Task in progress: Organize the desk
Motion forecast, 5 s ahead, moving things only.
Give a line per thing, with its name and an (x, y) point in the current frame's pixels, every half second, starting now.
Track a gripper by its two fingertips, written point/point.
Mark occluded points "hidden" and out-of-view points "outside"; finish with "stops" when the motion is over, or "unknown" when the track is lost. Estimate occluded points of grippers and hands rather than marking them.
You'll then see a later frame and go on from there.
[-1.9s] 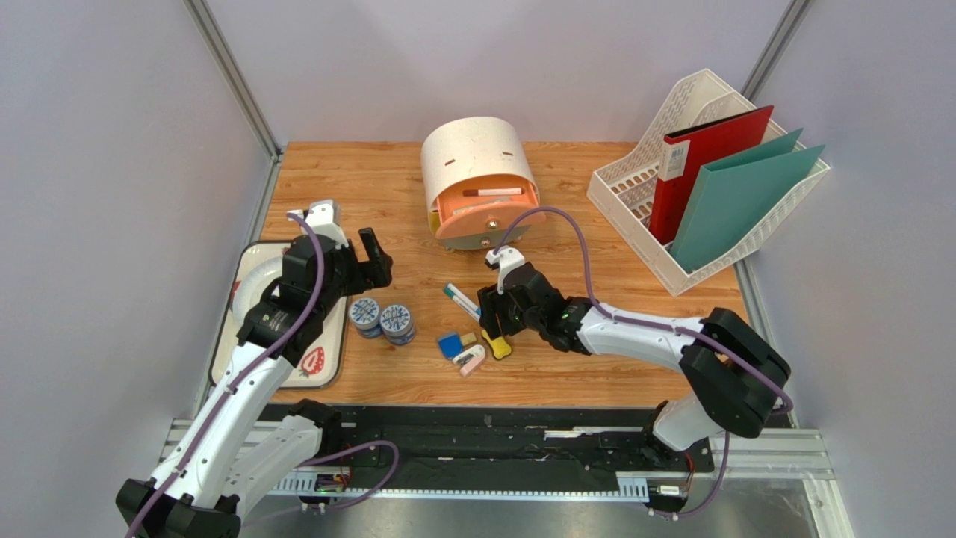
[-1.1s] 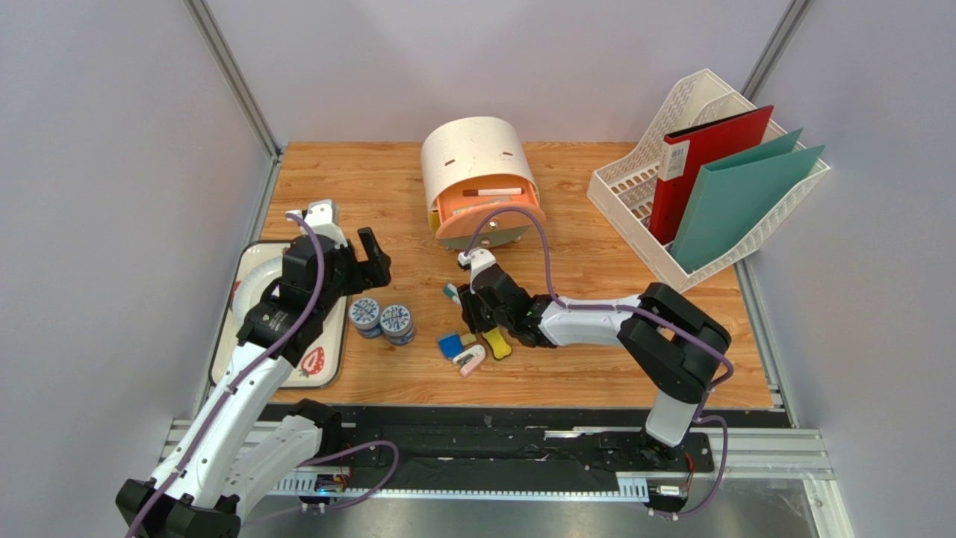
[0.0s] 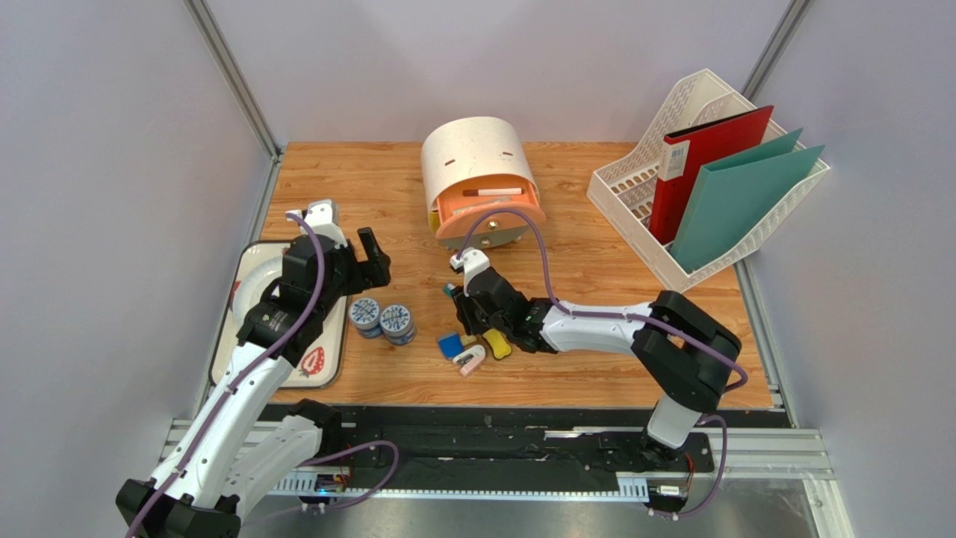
white marker with green cap: (465, 305) (465, 305) (465, 305) (465, 305) hidden hidden (456, 293) (456, 289) (467, 273) (511, 192) (507, 180)
robot's right gripper: (459, 315)/(470, 309) (463, 312)/(474, 305) (466, 320)/(475, 313) (469, 317)/(475, 313) (469, 318)/(473, 315) (470, 316)/(474, 313) (461, 303)/(465, 300) (467, 306)/(471, 303) (483, 288)/(487, 285) (524, 210)/(528, 207) (522, 184)/(525, 180)

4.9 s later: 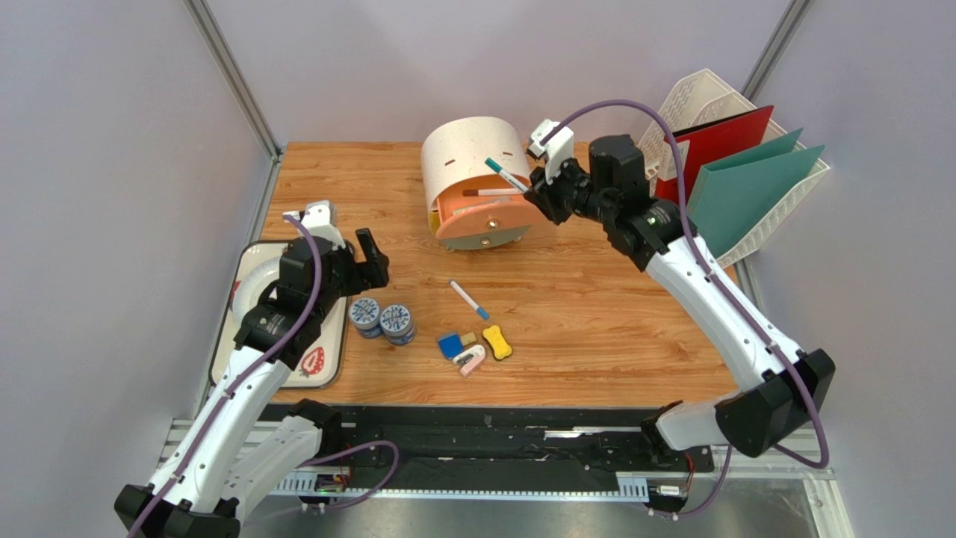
white marker with green cap: (512, 179) (492, 184) (493, 187) (495, 193) stops
robot's right gripper: (528, 194)/(531, 190) (510, 191)/(512, 188) (510, 195)/(512, 191) (510, 190)/(518, 177) (518, 246)/(539, 224) (506, 305)/(526, 289) (479, 313)/(501, 301) (469, 313)/(486, 302) (473, 309)/(479, 305) (481, 309)/(482, 308) (478, 296)/(478, 296)

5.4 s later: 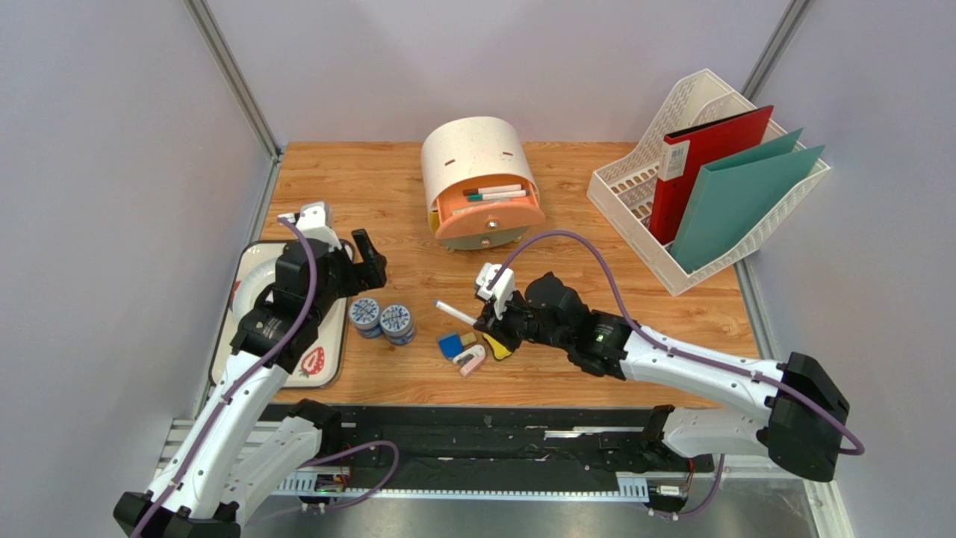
white marker with blue cap: (460, 315) (492, 267) (516, 221) (506, 191) (498, 185) (496, 192) (500, 193) stops
robot's left gripper: (340, 266)/(383, 258) (340, 266)/(382, 257) (340, 266)/(383, 257) (344, 266)/(386, 258) (345, 267)/(387, 259) (346, 268)/(388, 260) (347, 268)/(389, 260) (365, 240)/(406, 233) (373, 236)/(413, 230) (369, 245)/(409, 239) (369, 249)/(408, 244)
robot's right gripper: (476, 324)/(477, 323) (494, 294)/(495, 293) (538, 229)/(539, 228) (525, 196)/(526, 195) (518, 192)/(518, 191) (514, 195)/(514, 193) (505, 190)/(515, 173) (520, 179)/(545, 163) (506, 228)/(524, 229) (489, 225)/(504, 229) (485, 224)/(493, 226)

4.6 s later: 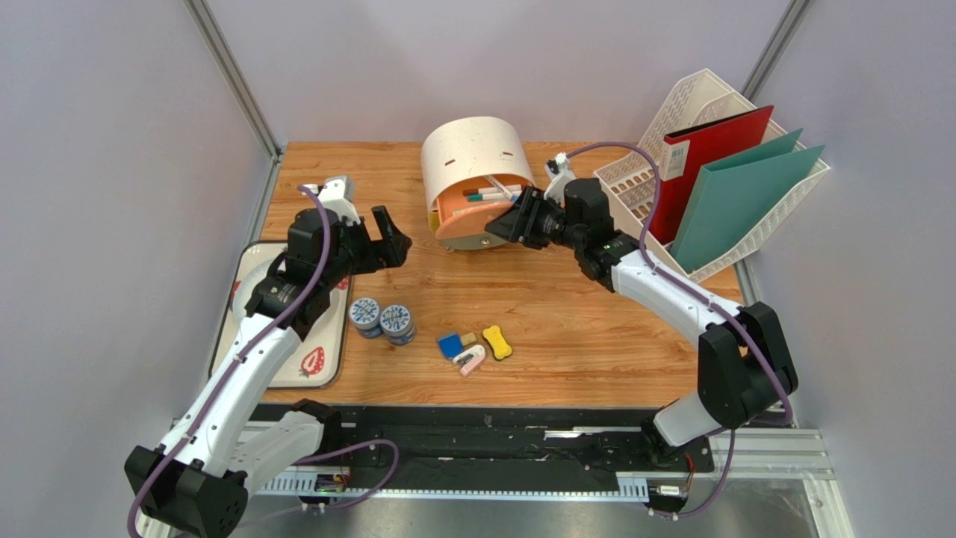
orange organizer drawer: (487, 205) (484, 205) (480, 193) (477, 184) stops
robot's right gripper: (487, 227)/(500, 230) (485, 223)/(492, 225) (480, 209)/(487, 211) (476, 198)/(483, 201) (472, 196)/(484, 200) (475, 208)/(489, 211) (481, 215)/(494, 218) (481, 217)/(494, 222) (478, 217)/(490, 222) stops

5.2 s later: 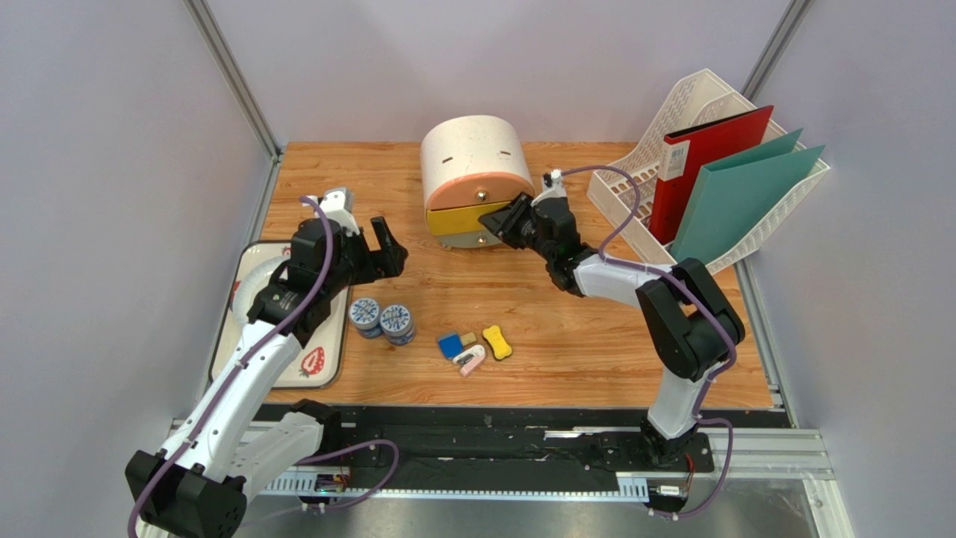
yellow organizer drawer: (480, 211) (482, 220) (485, 228) stops
robot's right gripper: (483, 217)/(488, 220) (485, 229)/(491, 232) (489, 241)/(494, 244) (490, 247)/(495, 250) (490, 251)/(496, 254) (485, 257)/(492, 259) (488, 251)/(496, 253) (486, 254)/(493, 256) (485, 256)/(494, 258) (482, 252)/(502, 256) (448, 287)/(481, 274)

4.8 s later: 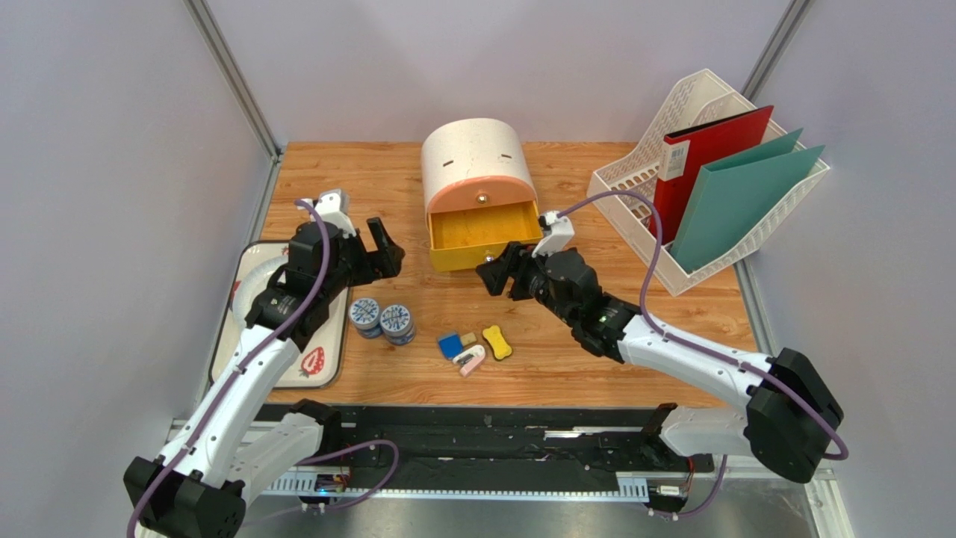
robot's left gripper: (361, 258)/(401, 250) (326, 265)/(367, 251) (301, 274)/(341, 256) (286, 282)/(325, 262) stops
robot's right gripper: (478, 268)/(503, 266) (442, 320)/(479, 295) (408, 342)/(438, 308) (386, 342)/(413, 310) (386, 335)/(412, 303) (387, 330)/(412, 300) (390, 332)/(410, 306) stops

